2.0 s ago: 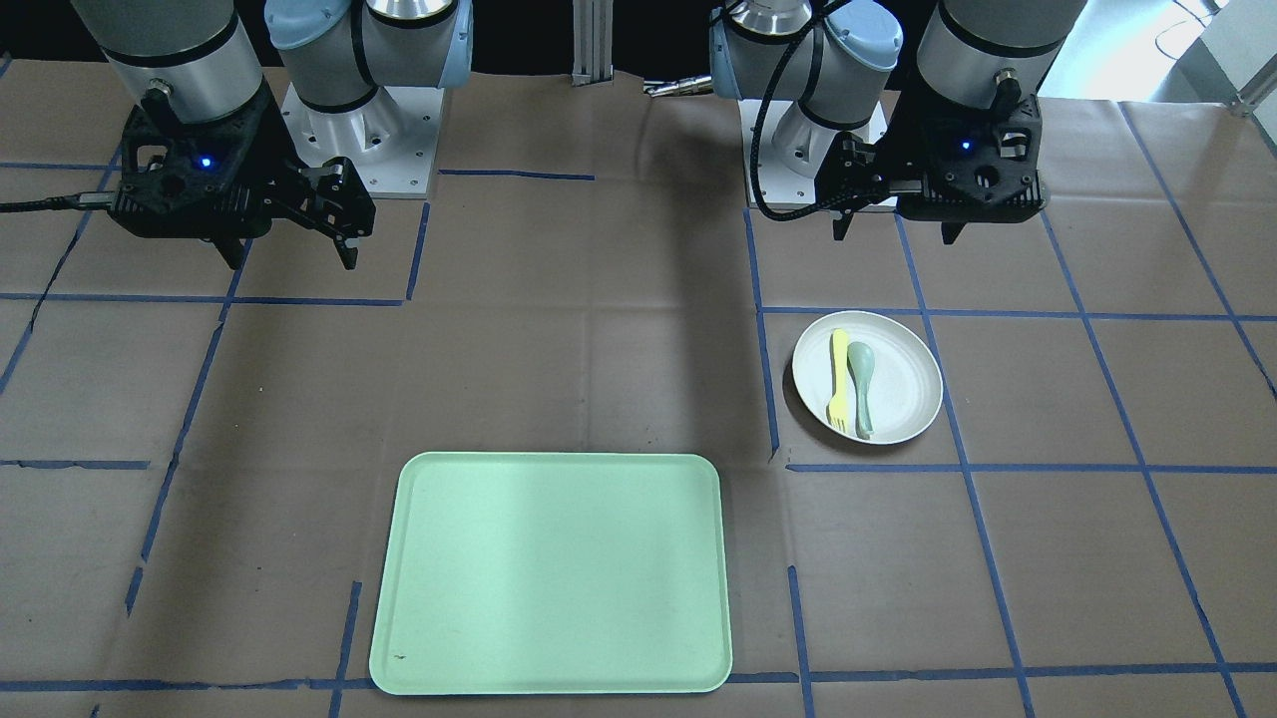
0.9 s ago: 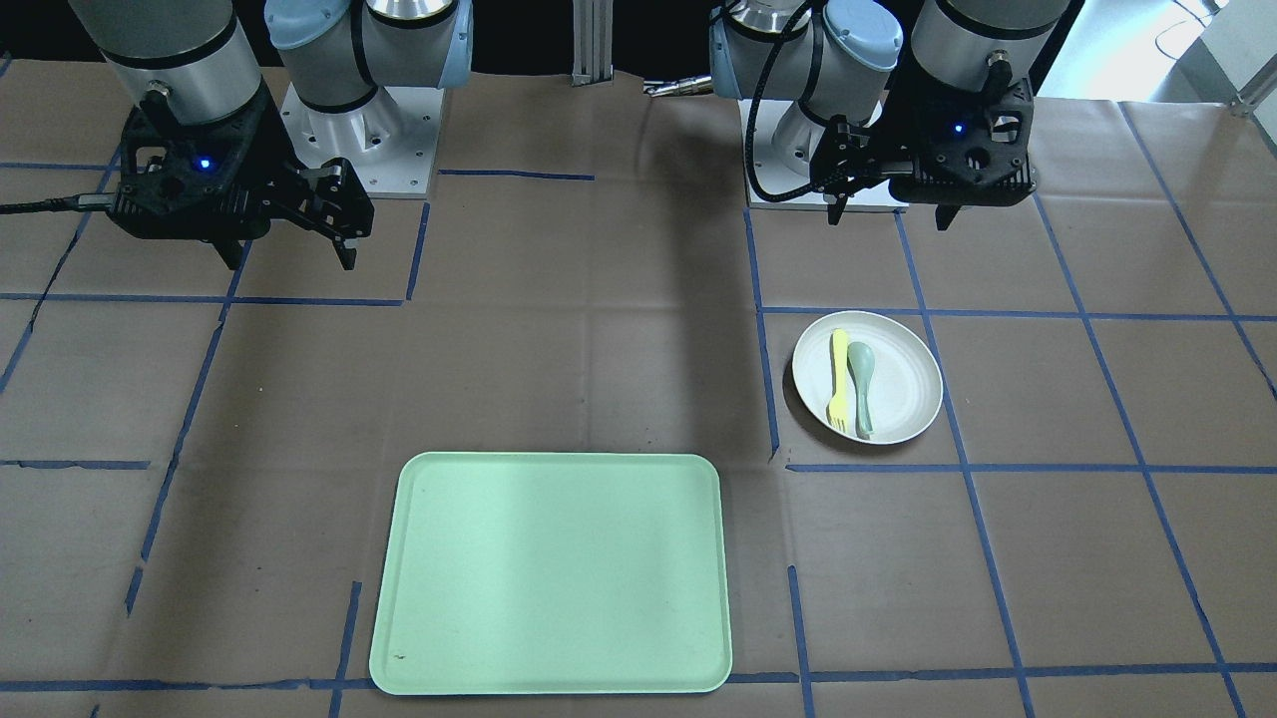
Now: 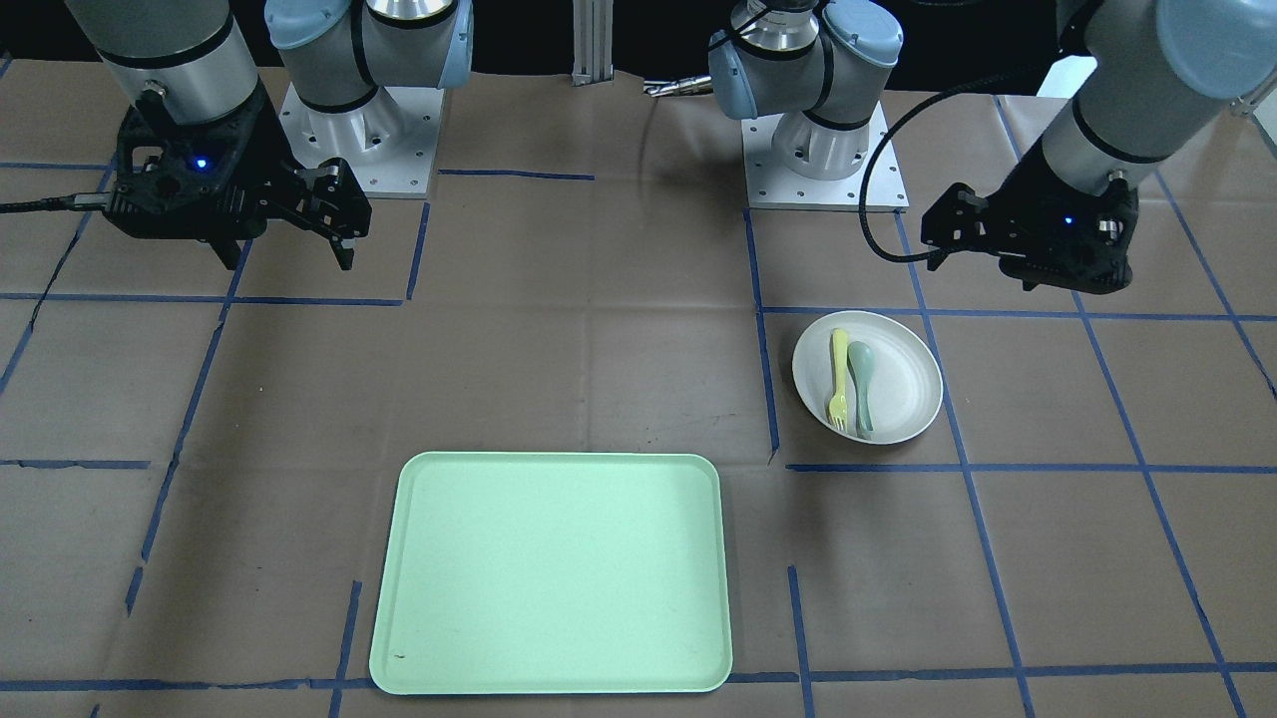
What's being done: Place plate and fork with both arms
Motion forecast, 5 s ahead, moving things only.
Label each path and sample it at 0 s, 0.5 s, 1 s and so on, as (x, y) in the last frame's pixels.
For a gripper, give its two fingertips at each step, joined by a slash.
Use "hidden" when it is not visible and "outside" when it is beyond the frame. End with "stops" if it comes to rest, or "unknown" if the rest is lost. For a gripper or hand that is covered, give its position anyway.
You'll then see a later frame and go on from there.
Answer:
white round plate: (868, 377) (868, 377) (868, 377) (868, 377) (868, 377) (868, 377) (868, 377) (864, 380) (856, 387) (835, 400) (765, 435)
yellow plastic fork: (838, 379) (838, 379) (838, 379) (838, 379) (838, 379) (838, 379) (838, 379) (835, 384) (829, 396) (810, 412) (740, 446)
grey-green spoon: (862, 387) (862, 387) (862, 387) (862, 387) (862, 387) (862, 387) (862, 387) (859, 390) (852, 397) (832, 410) (762, 444)
robot's left gripper: (1015, 281)/(929, 263) (1021, 343)/(949, 324) (981, 399)/(921, 381) (965, 405)/(910, 387) (965, 406)/(909, 387) (958, 405)/(905, 387) (945, 404)/(911, 393) (930, 400)/(922, 398) (929, 397)/(927, 396) (912, 397)/(910, 397) (849, 415)/(846, 415)

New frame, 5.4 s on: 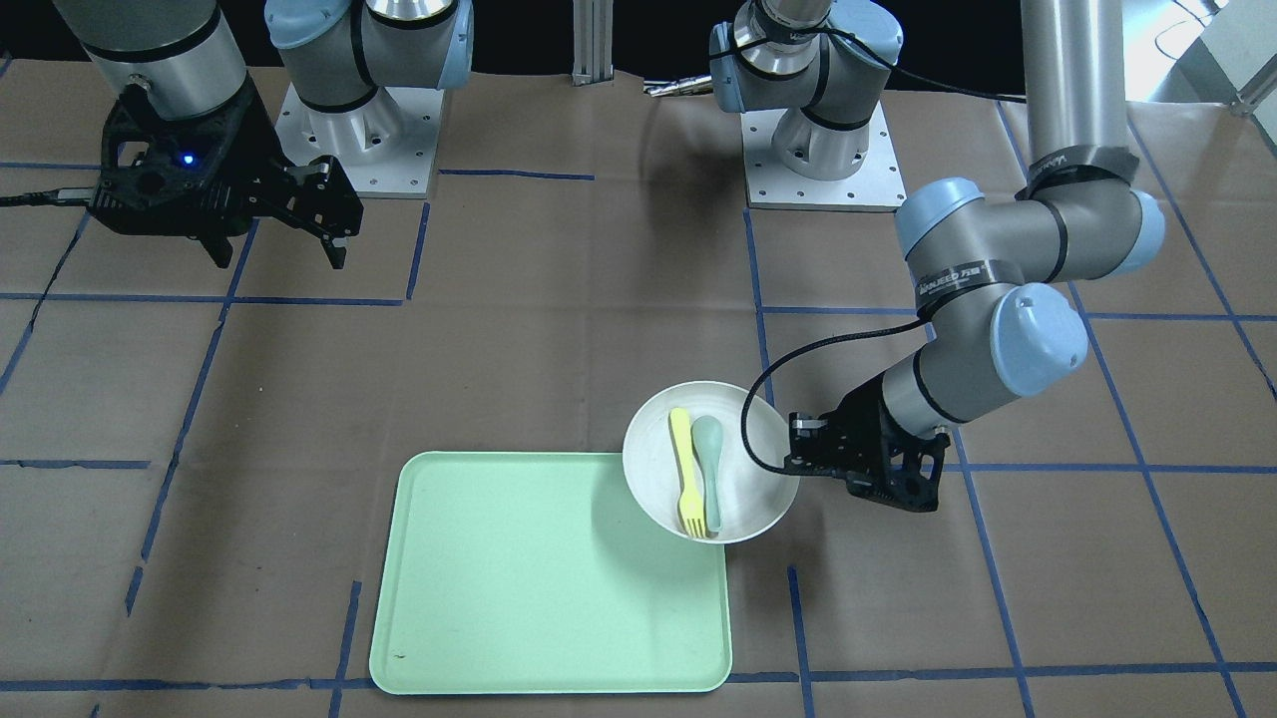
white round plate: (710, 463) (652, 510) (594, 558) (575, 573) stops
yellow plastic fork: (686, 473) (629, 520) (572, 568) (553, 583) stops
grey-green spoon: (708, 471) (652, 519) (596, 567) (578, 583) stops
robot's left gripper: (795, 462)/(792, 462) (704, 539)/(702, 538) (668, 573)/(666, 573) (657, 579)/(652, 578) (678, 572)/(624, 562) (757, 468)/(674, 457) (847, 274)/(755, 265) (867, 199)/(776, 186) (900, 238)/(810, 229) (908, 254)/(817, 247) (899, 251)/(808, 243)
robot's right gripper: (338, 264)/(233, 262) (337, 264)/(232, 262) (337, 264)/(232, 262) (337, 264)/(232, 261) (335, 266)/(229, 264) (335, 271)/(229, 269) (337, 269)/(231, 267) (373, 296)/(269, 294) (483, 408)/(382, 405) (554, 512)/(463, 510) (577, 541)/(499, 539)

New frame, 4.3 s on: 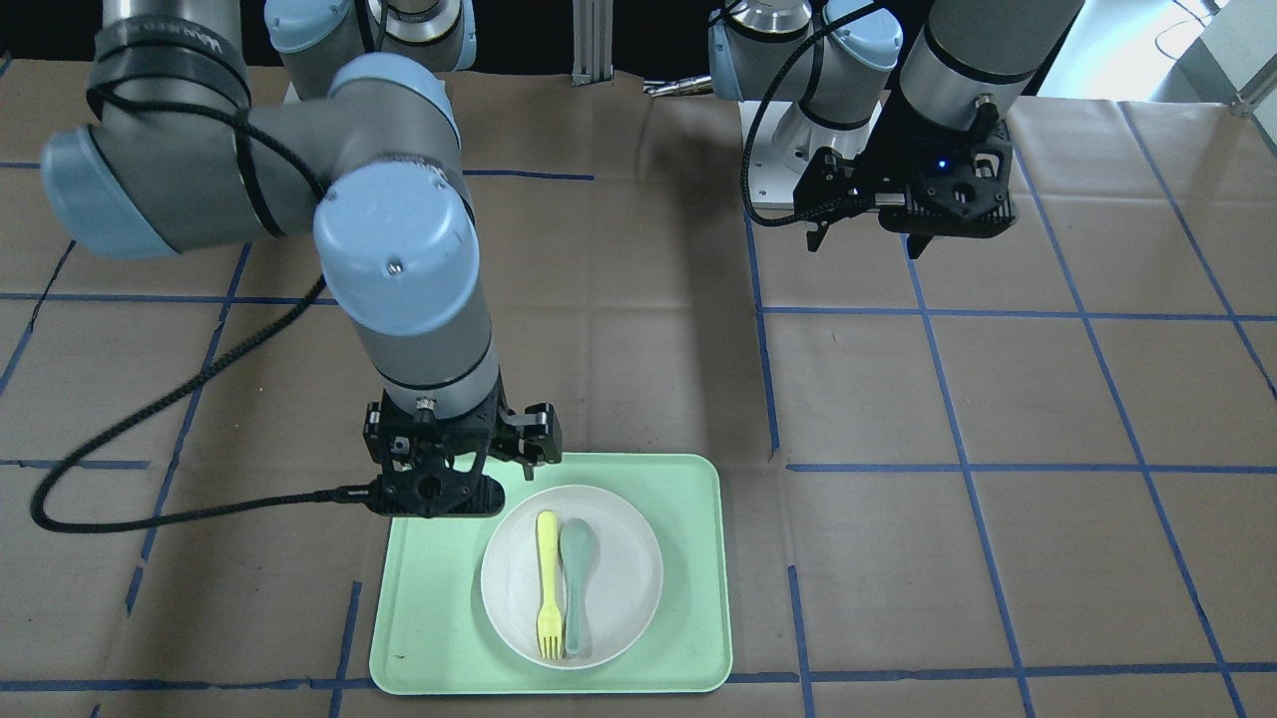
robot's right gripper: (524, 468)/(428, 466) (575, 533)/(488, 531) (575, 550)/(501, 549) (557, 563)/(508, 562) (557, 573)/(517, 572) (558, 577)/(519, 576) (558, 577)/(521, 576) (554, 577)/(527, 576) (548, 577)/(533, 577) (545, 581)/(532, 581) (537, 574)/(523, 574)

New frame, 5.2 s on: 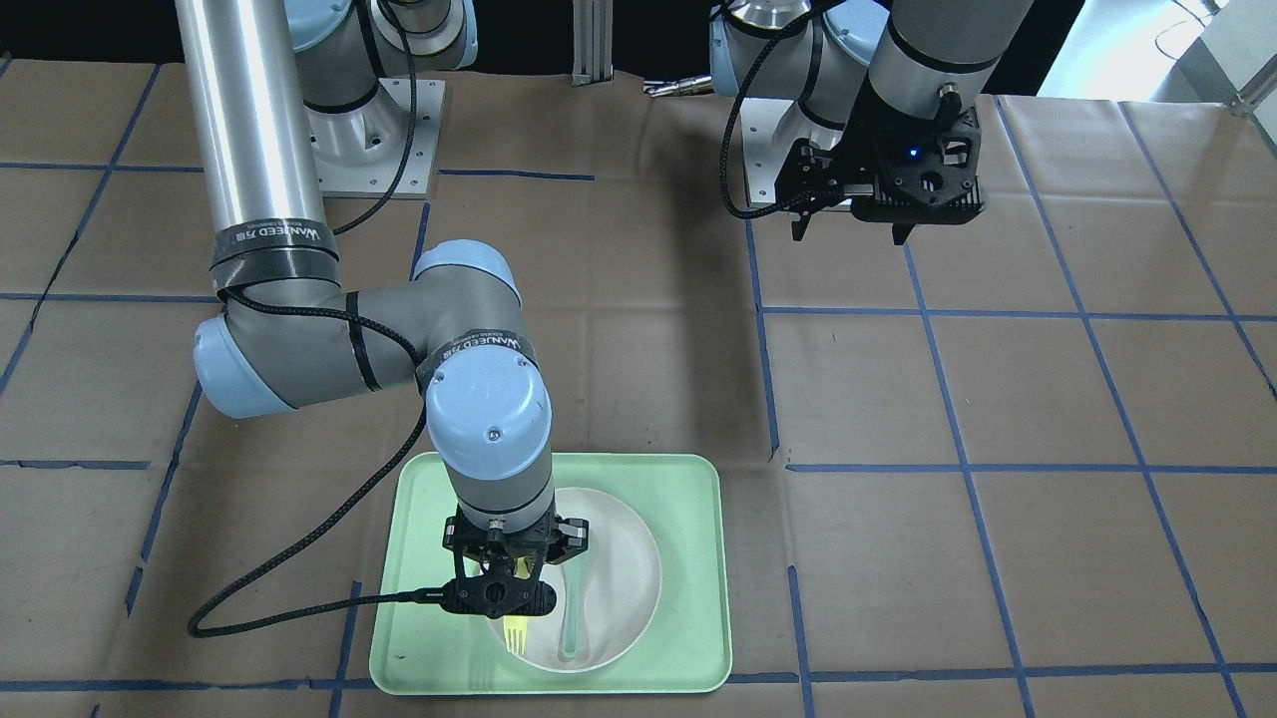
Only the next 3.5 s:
yellow plastic fork: (519, 578) (466, 585) (447, 588) (434, 590) (421, 593) stops
robot's right gripper: (531, 567)/(516, 566) (487, 571)/(472, 570) (431, 570)/(416, 569) (428, 580)/(414, 579) (433, 583)/(418, 582) (442, 577)/(374, 574) (396, 492)/(300, 492) (344, 342)/(240, 339)

